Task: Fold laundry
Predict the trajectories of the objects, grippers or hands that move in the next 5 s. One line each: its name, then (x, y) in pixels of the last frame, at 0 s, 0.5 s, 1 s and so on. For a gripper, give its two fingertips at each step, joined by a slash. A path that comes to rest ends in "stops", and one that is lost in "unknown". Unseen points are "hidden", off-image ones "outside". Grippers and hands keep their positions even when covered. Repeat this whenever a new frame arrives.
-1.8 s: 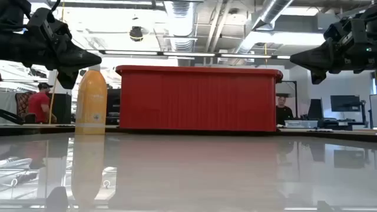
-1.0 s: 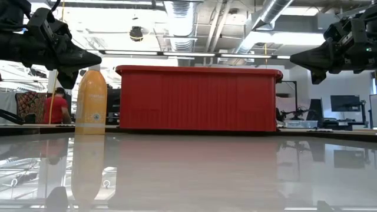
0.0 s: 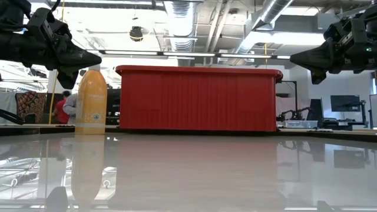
dark gray shorts: hidden hidden hidden hidden hidden hidden hidden hidden hidden (207, 25) (289, 62)
left gripper: (101, 58)/(101, 61) (102, 58)/(102, 62) (103, 57)/(103, 60) (113, 45)/(113, 48) (128, 43)/(128, 47) (144, 53)/(145, 58) (144, 60)/(146, 71) (144, 62)/(145, 75) stops
right gripper: (290, 58)/(290, 60) (290, 58)/(290, 60) (291, 43)/(291, 46) (280, 26)/(281, 28) (251, 38)/(257, 41) (215, 68)/(229, 71) (205, 93)/(221, 95) (207, 97)/(216, 99) outside outside outside

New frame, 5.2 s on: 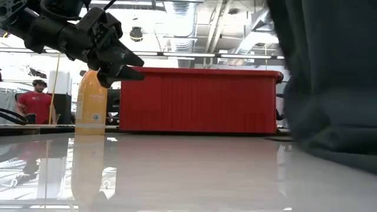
dark gray shorts: (330, 81) (286, 97) (306, 122) (297, 116) (283, 122) (284, 122) (287, 122) (285, 120) (253, 108) (222, 116) (216, 127)
left gripper: (144, 62)/(144, 77) (140, 58)/(141, 76) (135, 36)/(137, 57) (165, 40)/(167, 59) (225, 71)/(222, 81) (205, 74)/(199, 90) (218, 89)/(202, 105) (231, 87)/(214, 100) (181, 45)/(170, 55) (82, 75)/(101, 71) (47, 108)/(79, 98)
right gripper: outside (250, 0)/(244, 0) (296, 125)/(286, 121) (304, 77)/(294, 74) (311, 68)/(301, 72) (304, 77)/(290, 79) (298, 77)/(285, 79) (294, 75)/(283, 76) (282, 64)/(276, 64) (292, 83)/(286, 81) (293, 98)/(284, 95)

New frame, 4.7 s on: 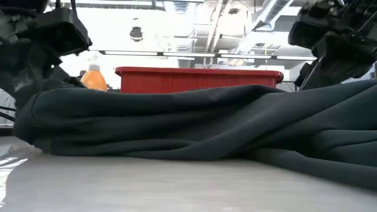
dark gray shorts: (215, 127) (216, 127) (218, 127) (225, 115) (234, 78) (229, 60) (224, 91) (219, 122) (218, 128) stops
left gripper: (41, 112)/(77, 100) (50, 106)/(81, 97) (59, 100)/(85, 94) (81, 75)/(96, 72) (109, 41)/(113, 40) outside outside (91, 106)/(103, 105) (118, 108)/(123, 108) (151, 110)/(149, 112) (185, 112)/(175, 116)
right gripper: (303, 100)/(296, 97) (286, 97)/(277, 94) (268, 94)/(258, 91) (280, 109)/(268, 106) outside outside outside (265, 121)/(258, 115) stops

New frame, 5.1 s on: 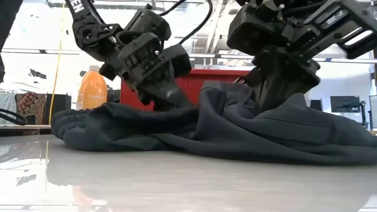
dark gray shorts: (218, 128) (171, 109) (150, 106) (158, 120) (161, 128) (159, 127) (159, 126) (159, 125) (157, 106) (159, 81) (156, 85)
left gripper: (191, 112)/(180, 117) (141, 32)/(133, 41) (74, 15)/(85, 18) (28, 64)/(56, 66) (0, 91)/(23, 89) (27, 77)/(34, 81) (79, 73)/(93, 81) (85, 84)/(105, 82) outside outside outside
right gripper: (265, 121)/(258, 115) (289, 130)/(280, 124) (315, 121)/(302, 117) (275, 109)/(262, 106) (252, 101)/(239, 99) (268, 101)/(254, 99) (290, 103)/(275, 101) (292, 105)/(277, 103) (317, 109)/(305, 106) (340, 137)/(333, 133) (331, 147)/(324, 140)

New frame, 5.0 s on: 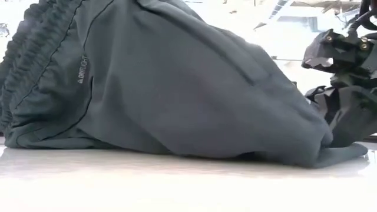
dark gray shorts: (156, 85) (153, 85) (162, 77) (171, 69) (174, 66) (171, 60) (199, 69) (207, 85) (171, 106) (168, 117) (164, 125)
left gripper: outside outside outside outside outside outside outside outside (117, 24)/(121, 22) (59, 72)/(68, 69) (25, 103)/(35, 101)
right gripper: (331, 147)/(324, 140) (333, 121)/(327, 117) outside outside outside outside outside outside (268, 28)/(270, 31) (290, 64)/(289, 66) (304, 95)/(302, 98)

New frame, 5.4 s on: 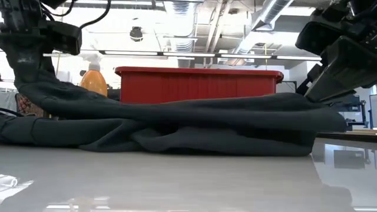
dark gray shorts: (171, 124) (168, 128) (166, 128) (156, 130) (207, 130) (247, 131) stops
left gripper: (28, 81)/(38, 79) (12, 106)/(27, 104) (16, 111)/(33, 104) (0, 103)/(15, 100) (32, 97)/(42, 96) (65, 90)/(71, 88) (100, 78)/(103, 74) (123, 89)/(126, 85) (138, 122)/(141, 116) (142, 121)/(146, 115) (141, 120)/(144, 115)
right gripper: (307, 98)/(306, 102) (315, 91)/(312, 90) (222, 82)/(223, 73) (191, 134)/(187, 131) (268, 134)/(262, 129) (326, 122)/(318, 116) (292, 67)/(287, 62) (219, 50)/(219, 41) (206, 59)/(204, 51) (207, 58)/(205, 47) (209, 55)/(208, 44)

